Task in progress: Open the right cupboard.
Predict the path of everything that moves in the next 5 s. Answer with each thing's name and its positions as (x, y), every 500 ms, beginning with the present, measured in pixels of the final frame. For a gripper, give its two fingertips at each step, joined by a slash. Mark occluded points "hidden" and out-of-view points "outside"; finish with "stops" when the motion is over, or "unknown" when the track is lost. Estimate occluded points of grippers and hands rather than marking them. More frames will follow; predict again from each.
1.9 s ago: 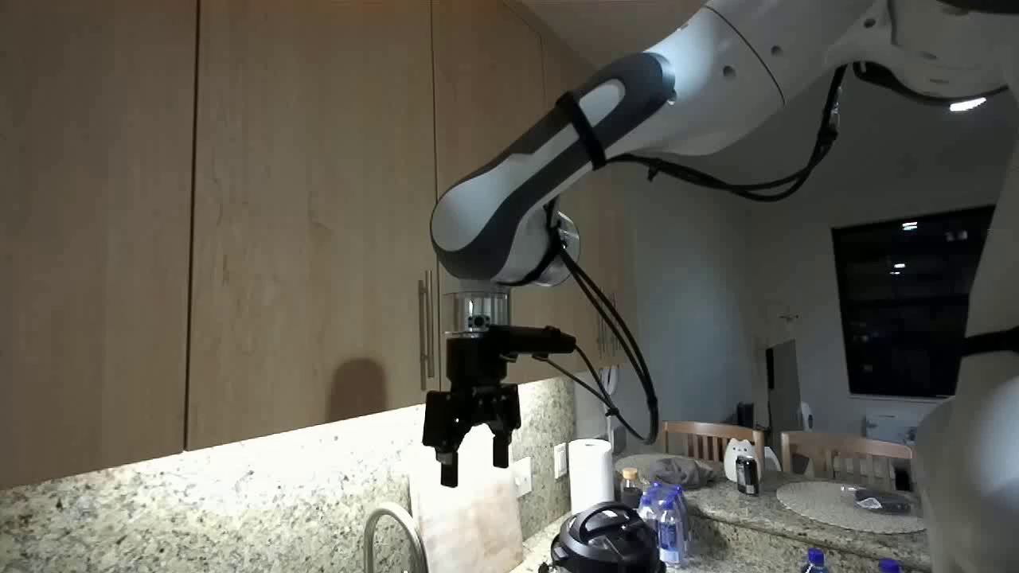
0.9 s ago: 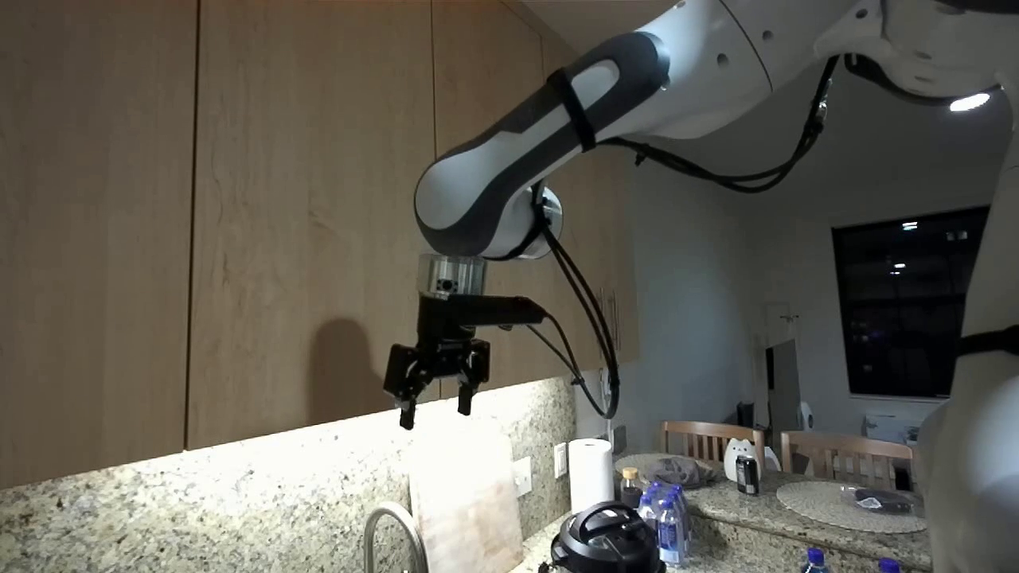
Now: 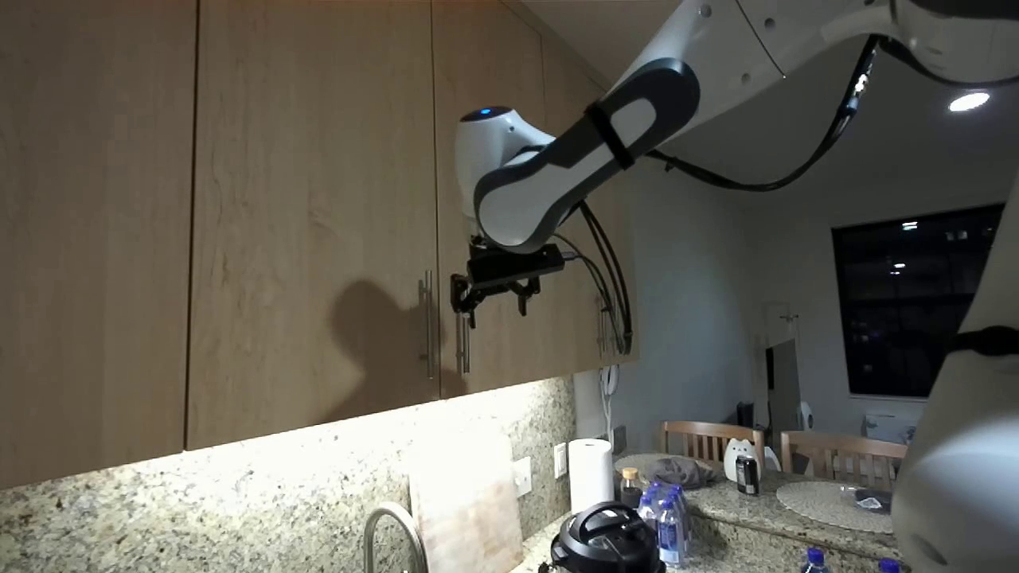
gripper: (520, 313)/(474, 324) (528, 311)/(483, 323) (523, 307)/(478, 317) (508, 313)/(467, 320) (504, 305)/(464, 311) (506, 306)/(466, 311) (506, 309)/(467, 312) (510, 310)/(470, 312) (518, 311)/(478, 311) (529, 312)/(488, 311) (542, 313)/(499, 311)

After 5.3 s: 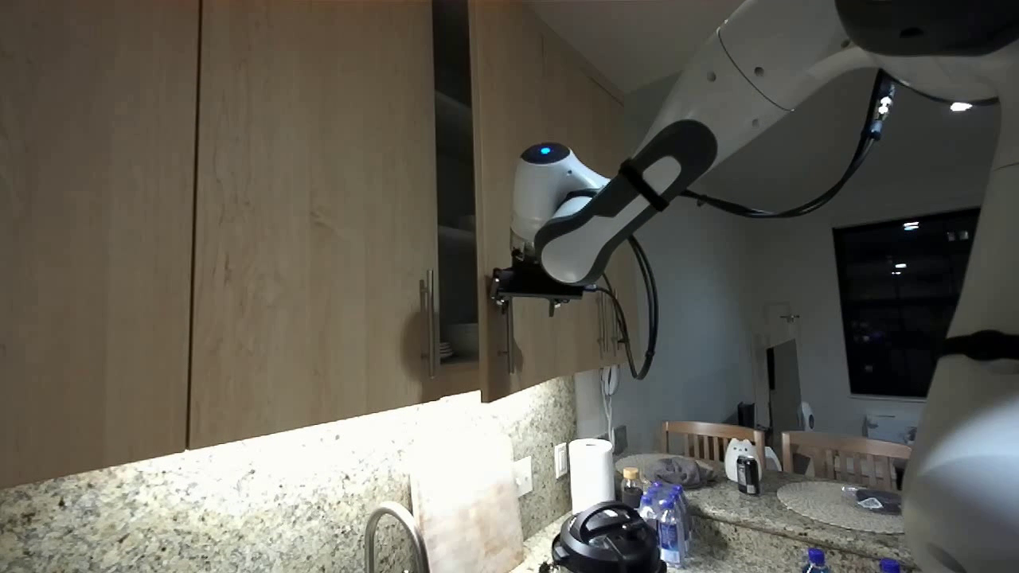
wooden cupboard door: (511, 191) (519, 191) (527, 191) (529, 191) (526, 191) (525, 191) (530, 191) (536, 191) (550, 191) (561, 191) (576, 191)
gripper: (550, 312)/(507, 310) (564, 313)/(521, 310) (579, 315)/(536, 310) (586, 316)/(543, 310) (577, 316)/(534, 310) (577, 315)/(535, 310) (581, 315)/(538, 310) (594, 316)/(552, 309) (618, 317)/(576, 309) (635, 317)/(594, 308) (660, 318)/(621, 307)

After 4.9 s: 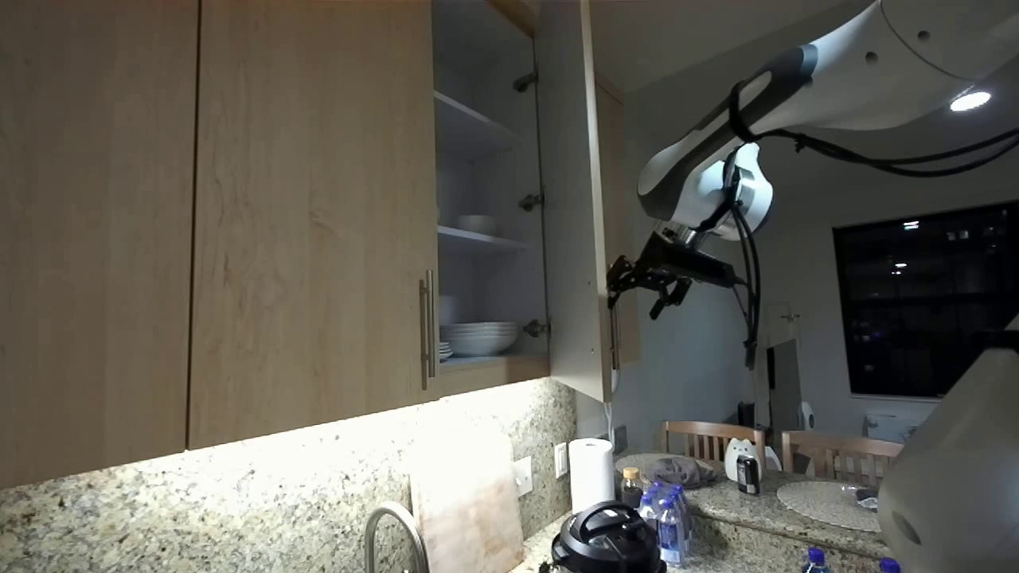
wooden cupboard door: (570, 191) (592, 191) stops
gripper: (651, 317)/(612, 307) (707, 296)/(668, 285) (731, 272)/(691, 261) (762, 258)/(718, 249) (757, 286)/(708, 284) (722, 289)/(667, 293) (659, 272)/(606, 278) (585, 280)/(540, 283) (583, 289)/(542, 292) (594, 289)/(555, 293) (606, 288)/(567, 291)

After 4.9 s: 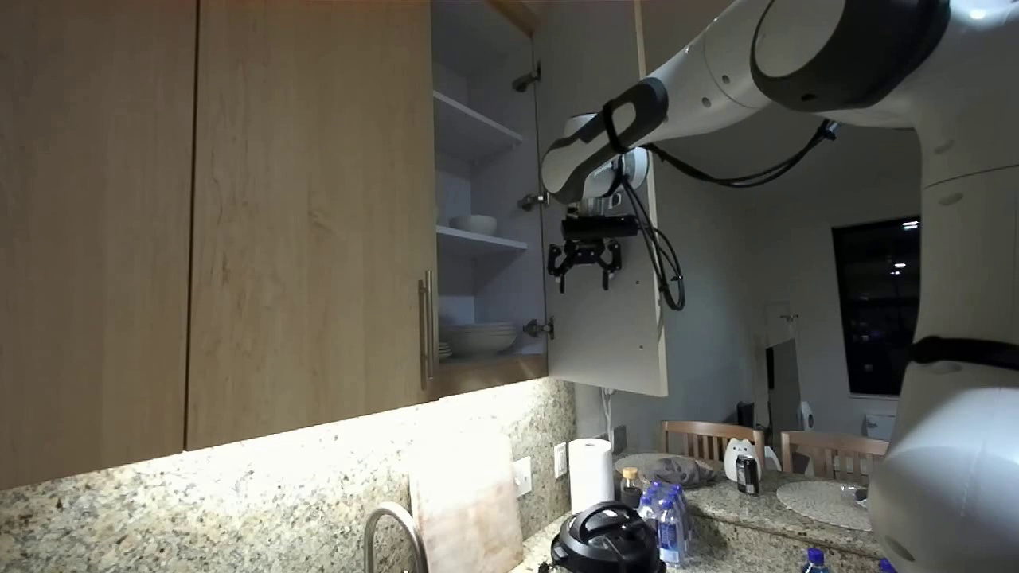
gripper: (605, 288)/(565, 291) (621, 288)/(581, 291) (646, 286)/(605, 288) (660, 286)/(620, 285) (665, 289)/(624, 287) (675, 288)/(632, 285) (680, 323)/(631, 318) (670, 355)/(616, 354) (671, 351)/(615, 355) (667, 323)/(618, 329) (645, 318)/(607, 326)

